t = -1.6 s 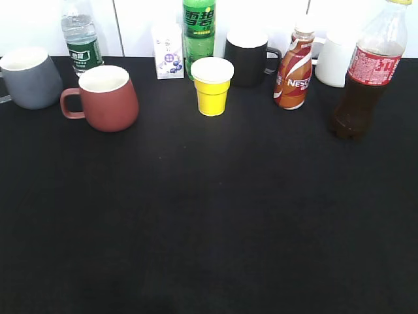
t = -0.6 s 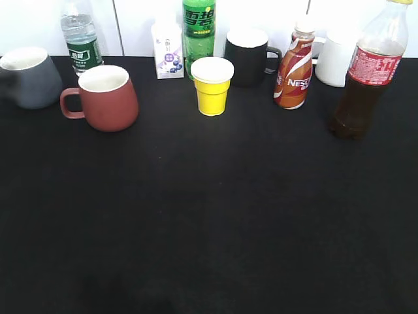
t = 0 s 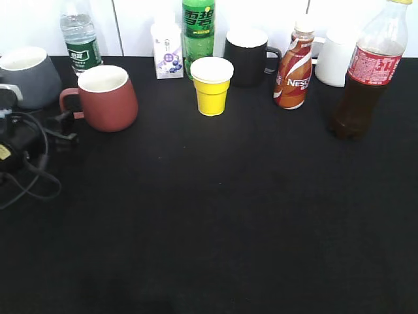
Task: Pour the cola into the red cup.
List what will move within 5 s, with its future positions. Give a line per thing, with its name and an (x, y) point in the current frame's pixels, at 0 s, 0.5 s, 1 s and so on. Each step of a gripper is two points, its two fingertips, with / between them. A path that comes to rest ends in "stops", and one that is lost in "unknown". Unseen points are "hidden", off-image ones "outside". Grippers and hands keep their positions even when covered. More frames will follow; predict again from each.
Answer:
red mug: (106, 99) (105, 98) (108, 87) (114, 65) (123, 60) (134, 62) (137, 62) (137, 62) (142, 69) (219, 81) (263, 92)
cola bottle with red label: (371, 69) (371, 69) (371, 69) (371, 69) (371, 69) (371, 69) (371, 69) (371, 69) (371, 69) (373, 30) (372, 13)
robot's left gripper: (44, 119)/(69, 119) (52, 100)/(76, 101) (64, 88)/(80, 90) (72, 45)/(74, 45) (107, 35)/(109, 37) (107, 35)/(109, 36) (107, 35)/(109, 36) (107, 35)/(109, 36) (112, 39)/(115, 40) (173, 49)/(175, 51) (233, 62)/(235, 63)
robot's right gripper: outside outside outside outside outside outside (355, 107)/(396, 104) (342, 90)/(367, 87) (342, 89)/(366, 86) (336, 48)/(362, 29) (353, 27)/outside

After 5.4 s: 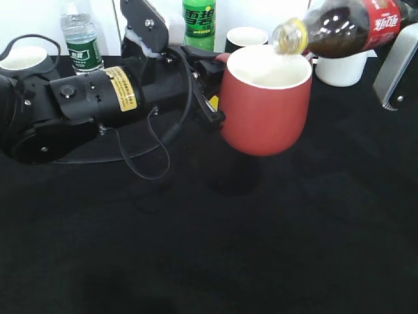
red mug: (264, 99) (264, 108) (263, 106) (234, 80) (137, 86) (122, 104) stops
cola bottle with red label: (367, 23) (367, 23) (373, 15) (385, 16) (385, 22) (385, 23) (381, 30) (368, 55) (366, 69) stops
robot's left gripper: (234, 63)/(236, 65) (235, 69)/(237, 71) (235, 70)/(237, 72) (208, 46)/(210, 48) (78, 60)/(81, 60) (93, 93)/(95, 93) (68, 103)/(84, 107) (64, 84)/(81, 90) (66, 82)/(83, 89) (67, 108)/(83, 114) outside
robot's right gripper: (364, 21)/outside (372, 14)/outside (373, 8)/outside (350, 26)/(375, 17) (352, 32)/(376, 25) (352, 32)/(376, 25) (352, 31)/(376, 25) (333, 89)/(355, 84) (324, 94)/(358, 87) (354, 140)/(394, 138) (411, 95)/outside

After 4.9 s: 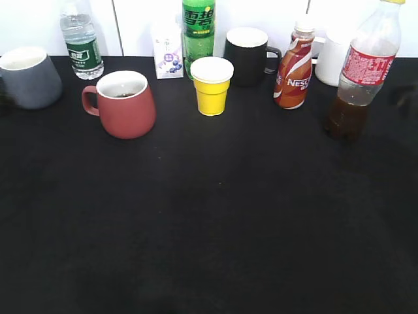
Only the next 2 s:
robot's left gripper: outside/(3, 109) outside stops
robot's right gripper: (401, 95)/outside outside stops

